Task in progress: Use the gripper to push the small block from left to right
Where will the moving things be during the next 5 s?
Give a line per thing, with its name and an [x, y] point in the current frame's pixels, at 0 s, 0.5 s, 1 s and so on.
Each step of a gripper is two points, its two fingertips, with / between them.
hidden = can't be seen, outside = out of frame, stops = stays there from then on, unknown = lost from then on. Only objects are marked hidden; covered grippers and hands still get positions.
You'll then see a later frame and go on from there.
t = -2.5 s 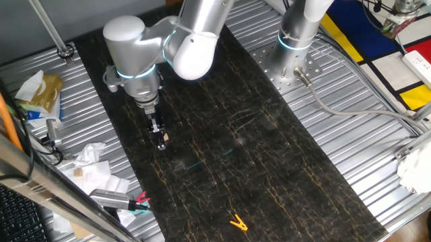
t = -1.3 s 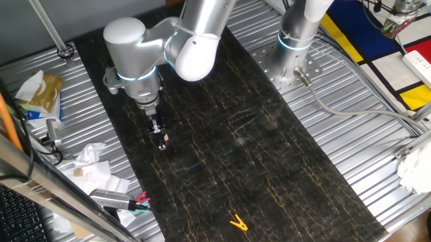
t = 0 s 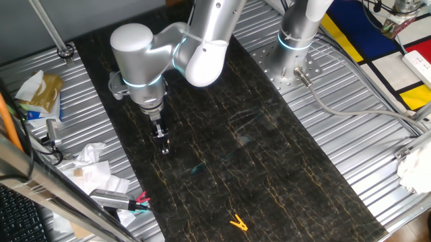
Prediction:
small wooden block: [165, 141] [166, 144] [167, 147] [167, 148] [167, 149] [168, 150] [169, 152] [170, 154] stops
gripper: [165, 152]/[160, 134] [166, 155]/[162, 138] [168, 157]/[164, 140] [169, 158]/[165, 141] [169, 160]/[165, 142] [170, 161]/[166, 143] [171, 164]/[168, 145] stops

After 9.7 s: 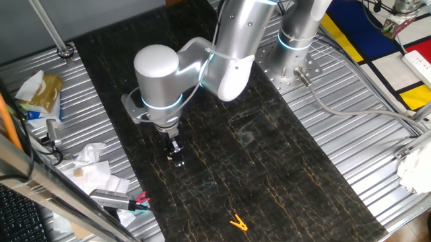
small wooden block: [172, 157] [172, 157] [172, 157] [172, 157] [172, 157] [172, 157] [173, 157] [173, 157] [175, 160] [176, 163] [178, 167]
gripper: [177, 164]/[166, 147] [178, 164]/[166, 147] [176, 165]/[167, 147] [176, 165]/[168, 147] [176, 165]/[168, 147] [176, 165]/[168, 147] [177, 166]/[169, 148] [178, 169]/[170, 151] [179, 173]/[172, 156] [180, 177]/[173, 159] [182, 183]/[176, 164]

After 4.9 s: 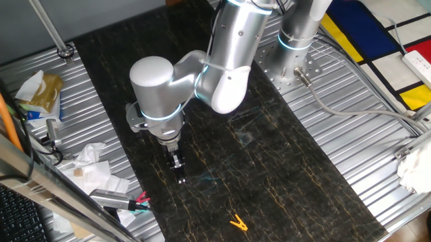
small wooden block: [177, 166] [179, 171] [182, 176] [183, 181] [185, 189] [187, 194] [188, 197] [189, 200] [190, 202] stops
gripper: [181, 181]/[175, 163] [183, 186]/[177, 167] [186, 190]/[180, 171] [187, 195]/[182, 175] [188, 203]/[184, 182] [190, 208]/[186, 187] [191, 210]/[187, 189] [193, 213]/[188, 191] [193, 215]/[189, 193] [195, 218]/[190, 196] [195, 220]/[190, 198]

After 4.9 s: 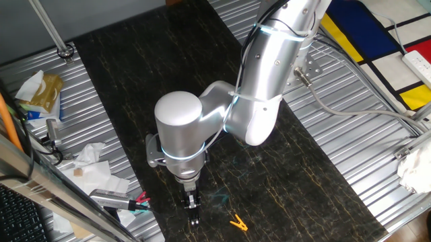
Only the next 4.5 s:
gripper: [195, 220]/[190, 198] [195, 221]/[190, 198] [196, 218]/[189, 199] [197, 215]/[189, 196] [197, 215]/[189, 196] [197, 215]/[189, 196] [197, 215]/[189, 196] [200, 207]/[190, 188] [201, 212]/[187, 185] [196, 208]/[181, 182]

